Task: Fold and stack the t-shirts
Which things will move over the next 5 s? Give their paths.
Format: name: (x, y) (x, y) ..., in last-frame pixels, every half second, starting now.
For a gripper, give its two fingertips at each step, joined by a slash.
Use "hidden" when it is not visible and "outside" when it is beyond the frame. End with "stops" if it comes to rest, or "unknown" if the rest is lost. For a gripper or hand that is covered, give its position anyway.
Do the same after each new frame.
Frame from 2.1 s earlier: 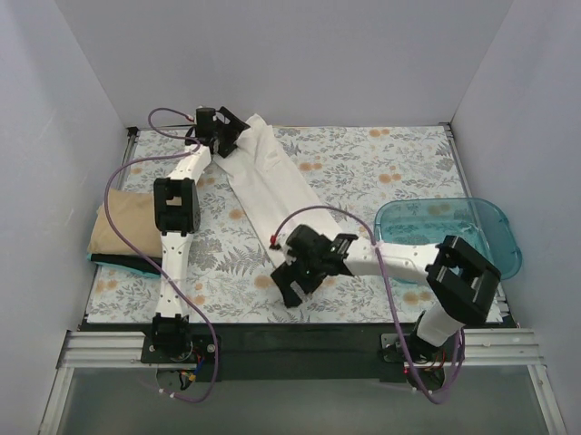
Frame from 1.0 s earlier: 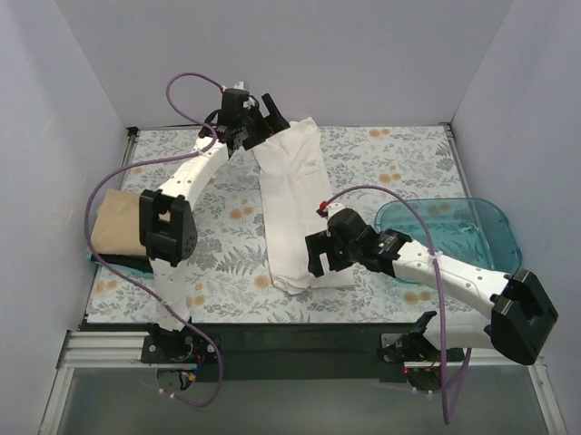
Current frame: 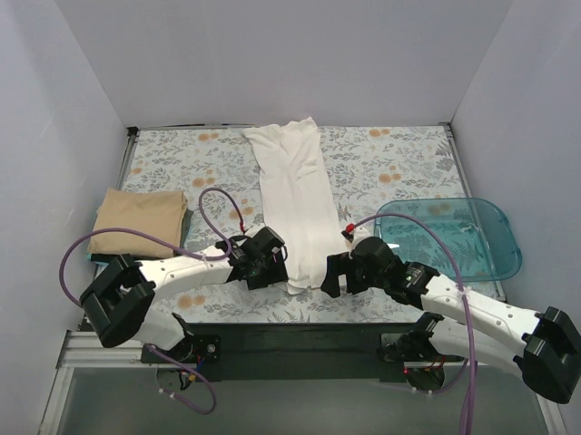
white t-shirt with black print: (297, 208) (297, 208) (295, 211) (290, 218) (290, 221) (290, 213) (288, 196) (287, 185) stops
robot's left gripper: (268, 285)/(286, 280) (275, 281)/(281, 279) (265, 287)/(267, 286) (256, 294)/(258, 294) (256, 297)/(257, 296) (261, 281)/(263, 280) (256, 223)/(257, 222) (255, 186)/(256, 185) (255, 183)/(257, 182) (237, 200)/(260, 183) (238, 242)/(259, 223)
robot's right gripper: (322, 287)/(346, 279) (324, 289)/(348, 282) (326, 291)/(350, 284) (326, 300)/(340, 296) (329, 308)/(333, 307) (323, 286)/(323, 286) (318, 229)/(318, 229) (319, 192)/(319, 192) (317, 184)/(317, 184) (307, 189)/(328, 185) (273, 208)/(290, 202)

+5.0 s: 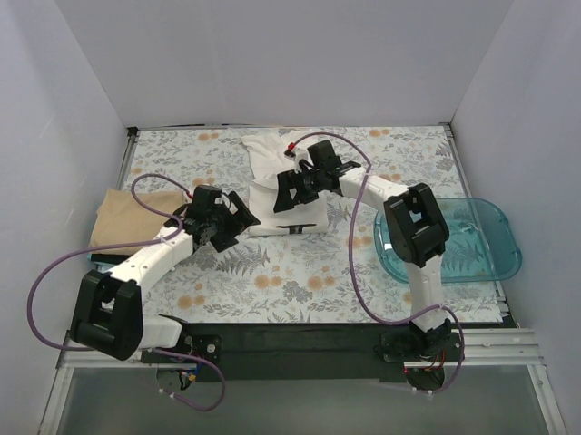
white t-shirt with black print: (287, 182) (287, 182) (287, 182) (287, 182) (287, 182) (287, 203) (288, 242) (288, 242) (290, 223) (291, 215) (292, 206)
robot's left gripper: (238, 241)/(260, 222) (231, 249)/(254, 229) (242, 244)/(257, 230) (254, 236)/(257, 234) (255, 235)/(256, 234) (253, 254)/(254, 253) (243, 297)/(244, 296) (239, 288)/(240, 287) (246, 226)/(247, 225) (253, 180)/(254, 179) (257, 170)/(259, 169)
robot's right gripper: (275, 209)/(292, 203) (265, 173)/(282, 169) (308, 190)/(331, 183) (318, 233)/(338, 230) (318, 229)/(323, 228) (320, 246)/(320, 246) (322, 301)/(322, 301) (316, 287)/(316, 287) (323, 236)/(323, 236) (326, 202)/(326, 202) (328, 187)/(328, 187)

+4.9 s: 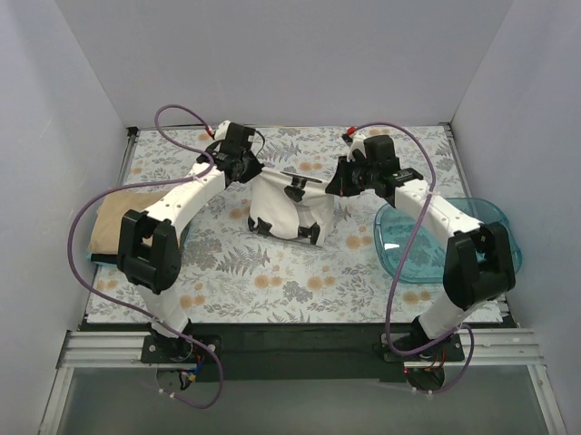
white t-shirt with black print: (291, 207) (292, 206) (292, 206) (292, 206) (293, 206) (293, 210) (263, 228) (232, 231) (198, 220) (179, 213) (164, 209)
robot's left gripper: (256, 171)/(257, 171) (258, 173)/(259, 172) (240, 183)/(262, 168) (245, 205)/(268, 190) (257, 207)/(270, 200) (263, 217)/(265, 216) (224, 240)/(226, 239) (198, 227)/(200, 227) (179, 199)/(181, 200) (163, 195)/(165, 196) (146, 182)/(149, 183)
robot's right gripper: (327, 189)/(327, 189) (327, 186)/(327, 186) (323, 177)/(342, 175) (340, 218)/(362, 212) (351, 230)/(374, 224) (356, 240)/(381, 233) (362, 248)/(388, 242) (360, 250)/(386, 244) (360, 252)/(385, 247) (361, 253)/(387, 248) (364, 253)/(390, 249)

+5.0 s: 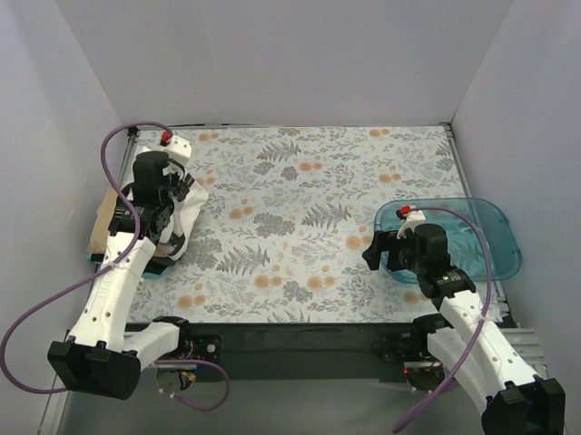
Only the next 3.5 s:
white t-shirt with black print: (164, 208) (156, 216) (146, 216) (138, 218) stops
robot's left gripper: (148, 183)/(151, 183) (130, 197)/(133, 198) (109, 189)/(112, 189) (101, 208)/(106, 209) (77, 192)/(112, 194) (124, 129)/(160, 127) (211, 175)/(241, 168) (206, 212)/(231, 200)
robot's right gripper: (364, 253)/(390, 249) (365, 252)/(392, 249) (367, 251)/(393, 249) (368, 252)/(395, 250) (368, 253)/(395, 251) (367, 253)/(393, 251) (366, 249)/(392, 246) (369, 229)/(397, 226)

